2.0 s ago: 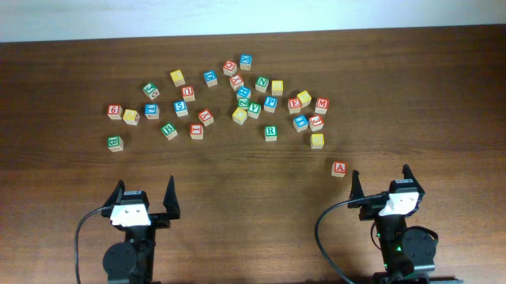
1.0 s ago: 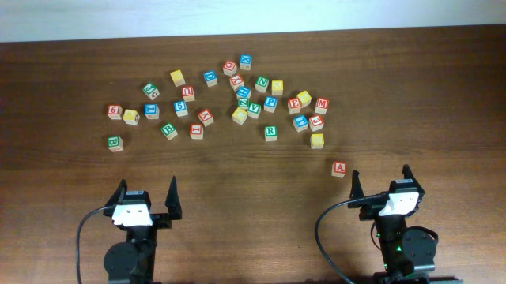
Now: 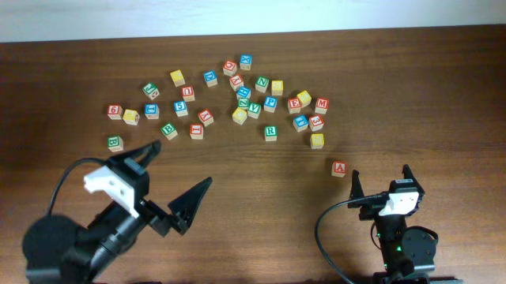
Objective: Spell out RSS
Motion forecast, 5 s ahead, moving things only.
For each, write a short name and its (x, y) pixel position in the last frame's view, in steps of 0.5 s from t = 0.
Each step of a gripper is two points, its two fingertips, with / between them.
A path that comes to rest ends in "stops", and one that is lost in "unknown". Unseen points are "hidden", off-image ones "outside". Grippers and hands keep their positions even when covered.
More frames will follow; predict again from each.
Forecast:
green R block: (270, 133) (270, 133) (270, 133) (270, 133) (270, 133) (270, 133) (270, 133) (270, 133) (261, 141) (256, 144) hidden
robot's left gripper: (160, 143)/(203, 173) (165, 147)/(206, 154) (169, 128)/(211, 132) (168, 132)/(210, 134) (159, 134)/(202, 130) (207, 132)/(247, 135) (219, 139)/(254, 134) (257, 132)/(276, 130) (257, 135)/(266, 134) (239, 133)/(275, 135) (252, 144)/(261, 145)

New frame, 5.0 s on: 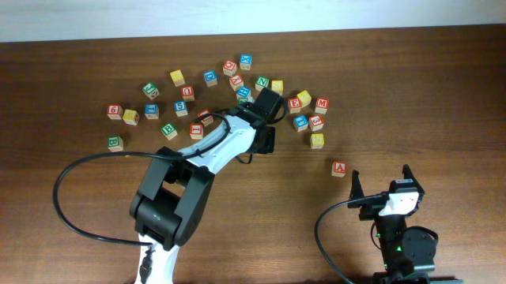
robot's left gripper: (252, 144)/(261, 145) (216, 172)/(225, 172) (225, 176)/(237, 176) (219, 179)/(240, 178) (125, 140)/(162, 123) (120, 124)/(153, 102) (113, 113)/(146, 91) (153, 124)/(188, 111) (106, 155)/(136, 127) stops
robot's right gripper: (356, 172)/(397, 168) (356, 172)/(397, 168) (356, 172)/(397, 168) (356, 172)/(397, 168) (356, 172)/(397, 168) (356, 172)/(397, 168) (356, 172)/(397, 168) (356, 172)/(397, 168) (356, 172)/(397, 168) (368, 164)/(402, 143) (302, 140)/(333, 141)

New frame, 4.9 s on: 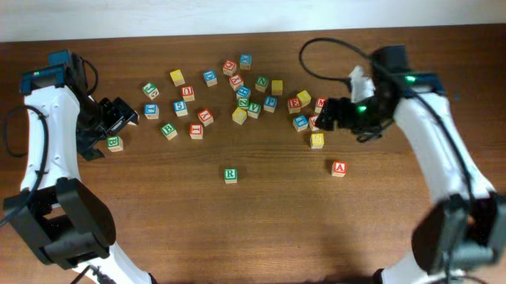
yellow S block: (317, 140) (317, 140) (315, 148) (284, 162) (265, 171) stops
yellow S block: (277, 88) (277, 88) (277, 88) (277, 88) (277, 88) (277, 88) hidden hidden hidden (294, 188) hidden
robot's right gripper: (315, 128)/(345, 134) (306, 143)/(322, 141) (309, 150)/(315, 149) (260, 174)/(267, 173) (255, 162)/(273, 159) (268, 73)/(285, 72) (269, 83)/(286, 82) (273, 83)/(280, 83) (321, 131)/(331, 131) (285, 170)/(298, 170) (289, 196)/(304, 192)

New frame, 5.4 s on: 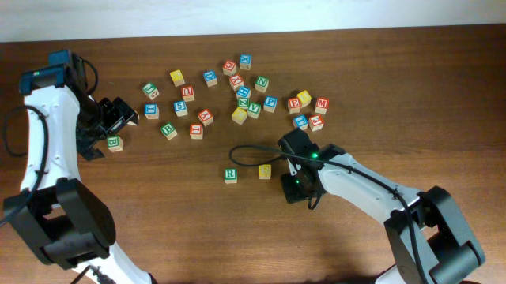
yellow S block: hidden hidden (308, 241) (308, 255) hidden hidden (277, 222) (281, 217) (285, 212) (288, 194) (293, 181)
robot's right gripper: (288, 195)/(304, 191) (290, 189)/(299, 187) (306, 249)/(318, 246) (297, 261)/(324, 253) (302, 263)/(312, 262) (282, 209)/(287, 212) (292, 200)/(316, 222) (269, 231)/(292, 214) (281, 214)/(287, 211) (288, 181)/(294, 182) (313, 160)/(330, 164)

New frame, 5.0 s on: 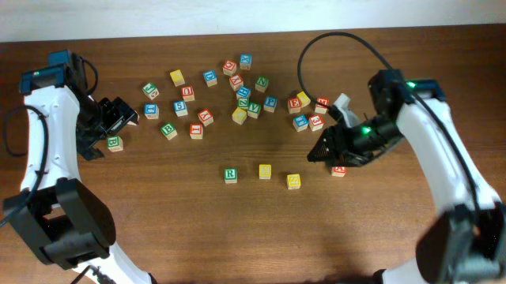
green R block: (230, 175) (230, 175) (230, 175) (230, 175) (230, 175) (230, 175) (230, 175) (232, 175) (242, 175) (255, 173) (254, 173)
yellow S block: (293, 181) (293, 181) (293, 177) (289, 172) (282, 172) stops
robot's left gripper: (106, 154)/(135, 126) (106, 154)/(135, 126) (106, 154)/(135, 126) (106, 154)/(135, 126) (106, 154)/(135, 126) (105, 149)/(134, 121) (215, 159)/(232, 158) (218, 176)/(218, 176) (236, 178)/(236, 178) (245, 177)/(245, 177) (245, 177)/(245, 177)
robot's right gripper: (311, 160)/(326, 164) (306, 202)/(306, 202) (297, 191)/(298, 191) (299, 165)/(300, 165) (286, 170)/(287, 170) (338, 164)/(339, 164) (348, 158)/(369, 163) (318, 175)/(318, 175) (296, 186)/(298, 186) (293, 181)/(295, 182) (279, 184)/(281, 185)

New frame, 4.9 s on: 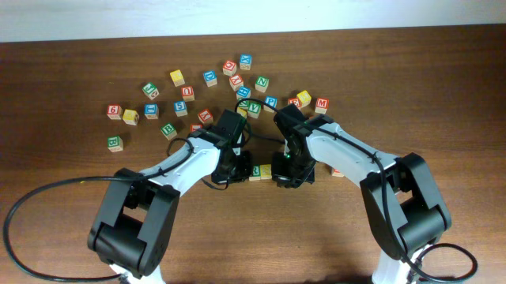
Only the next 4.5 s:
robot's left gripper: (245, 177)/(245, 177) (245, 177)/(245, 177) (244, 179)/(244, 179) (243, 181)/(243, 181) (193, 167)/(211, 163) (178, 170)/(218, 162) stops
robot's right gripper: (279, 185)/(281, 186) (302, 177)/(302, 177) (285, 171)/(285, 171) (284, 172)/(284, 172) (334, 177)/(353, 180) (363, 219)/(407, 222) (361, 185)/(406, 178) (352, 172)/(393, 166) (358, 171)/(399, 169) (358, 171)/(399, 169)

